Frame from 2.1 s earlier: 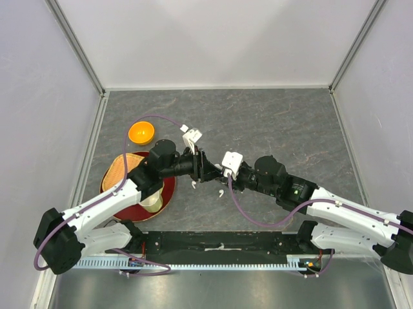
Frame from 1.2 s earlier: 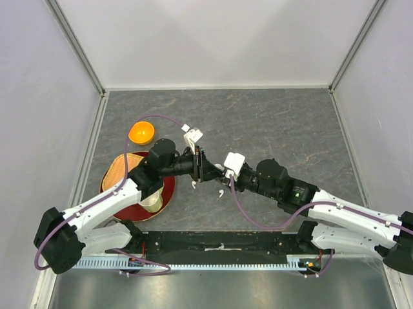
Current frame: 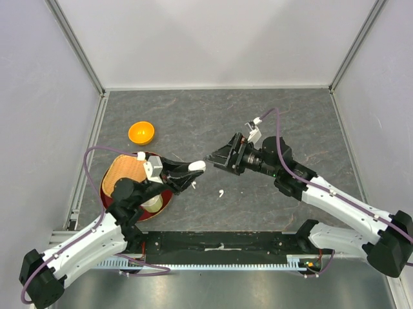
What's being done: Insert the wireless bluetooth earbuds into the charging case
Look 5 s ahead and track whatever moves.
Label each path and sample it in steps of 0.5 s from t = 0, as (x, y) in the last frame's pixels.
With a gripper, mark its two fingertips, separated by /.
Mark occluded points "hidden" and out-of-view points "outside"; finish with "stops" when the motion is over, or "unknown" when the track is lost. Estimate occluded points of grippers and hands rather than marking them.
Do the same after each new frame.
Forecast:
robot's left gripper: (200, 164)/(202, 169) (203, 165)/(205, 170) (205, 165)/(207, 170) (206, 165)/(208, 170) (205, 162)/(209, 172) stops
robot's right gripper: (205, 158)/(214, 164) (203, 160)/(206, 171) (201, 164)/(203, 172) stops

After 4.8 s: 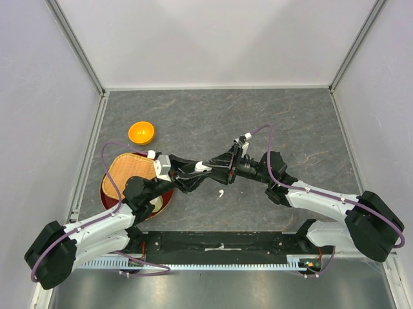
robot's left gripper: (208, 163)/(212, 172) (208, 164)/(210, 169) (208, 165)/(210, 170) (209, 165)/(210, 170) (208, 165)/(210, 169) (207, 163)/(209, 168) (200, 163)/(202, 168) (203, 165)/(205, 171) (206, 168)/(207, 174) (208, 173)/(209, 179) (206, 172)/(207, 178)
robot's right gripper: (203, 164)/(202, 171) (204, 163)/(202, 171) (204, 164)/(203, 172) (204, 164)/(203, 172) (204, 163)/(202, 171) (207, 162)/(205, 172) (214, 157)/(223, 154) (206, 172)/(216, 164) (207, 170)/(218, 162) (209, 164)/(220, 158) (215, 157)/(227, 151)

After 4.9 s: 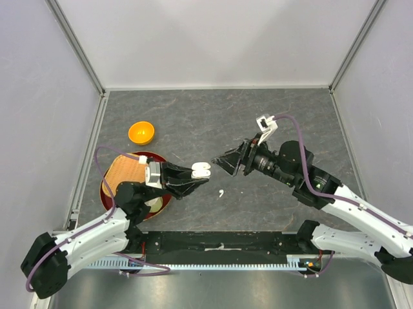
white charging case: (201, 171) (195, 171) (188, 172) (182, 173) (180, 174) stops
robot's left gripper: (207, 172)/(208, 178) (202, 172)/(203, 177) (194, 172)/(196, 178) (188, 173)/(190, 178) (186, 174)/(188, 179) stops
robot's right gripper: (213, 158)/(225, 153) (230, 150)/(244, 152) (225, 174)/(243, 176) (223, 181)/(238, 183) (220, 186)/(232, 188) (216, 187)/(227, 189) (218, 188)/(227, 189) (218, 189)/(226, 190) stops

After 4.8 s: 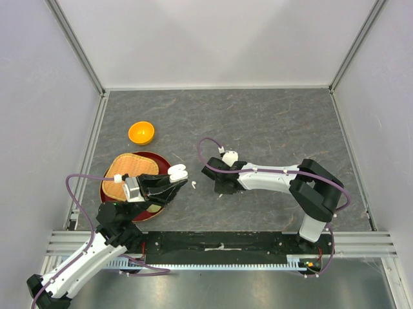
white charging case: (177, 173) (179, 173) (181, 172) (184, 172) (188, 173) (191, 174) stops
white earbud: (221, 193) hidden hidden hidden hidden (214, 167) (205, 170) hidden hidden hidden hidden
robot's left gripper: (184, 173)/(186, 178) (184, 173)/(187, 178) (187, 173)/(189, 177) (190, 172)/(192, 177) (194, 173)/(196, 178) (196, 176)/(198, 180) stops
robot's right gripper: (220, 189)/(224, 190) (221, 188)/(224, 188) (225, 178)/(229, 178) (227, 165)/(231, 165) (226, 161)/(229, 161) (214, 158)/(217, 157) (201, 167)/(205, 165) (197, 171)/(200, 169) stops

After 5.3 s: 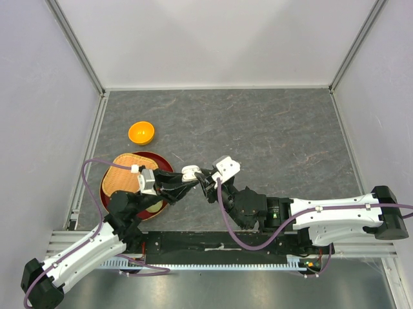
white charging case: (190, 174) (190, 174) (190, 175) (188, 175) (186, 176) (183, 177) (178, 176) (173, 174) stops
robot's left gripper: (196, 174)/(198, 179) (197, 176)/(198, 181) (196, 176)/(198, 182) (194, 176)/(196, 182) (193, 176)/(195, 181) (189, 178)/(192, 183) (183, 175)/(186, 180) (179, 174)/(182, 178) stops
robot's right gripper: (196, 172)/(199, 170) (193, 175)/(197, 172) (186, 179)/(200, 169) (206, 157)/(227, 148) (235, 140)/(256, 147) (217, 165)/(238, 169) (205, 175)/(219, 178) (193, 179)/(202, 180) (191, 180)/(199, 180) stops

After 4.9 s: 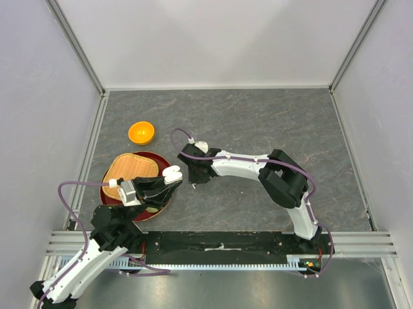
white charging case: (172, 174) (172, 174) (173, 174) (175, 173) (176, 173) (177, 173) (177, 173) (177, 173) (179, 172) stops
white earbud: (194, 185) (206, 187) (229, 193) (231, 196) (231, 196) (231, 196) (231, 196) (231, 196) (232, 183) hidden hidden
robot's left gripper: (178, 174)/(181, 179) (178, 174)/(181, 179) (179, 173)/(182, 178) (181, 173)/(184, 177) (183, 173)/(186, 177) (183, 173)/(186, 177) (182, 172)/(185, 177) (183, 173)/(185, 177) (184, 172)/(186, 177) (186, 171)/(188, 176) (187, 171)/(190, 175)
robot's right gripper: (193, 181)/(198, 181) (202, 182)/(205, 182) (230, 188)/(233, 188) (230, 193)/(235, 193) (230, 193)/(240, 194) (231, 193)/(239, 193) (231, 193)/(236, 193) (231, 193)/(234, 193) (233, 183)/(236, 183) (233, 163)/(236, 164) (223, 156)/(225, 156)

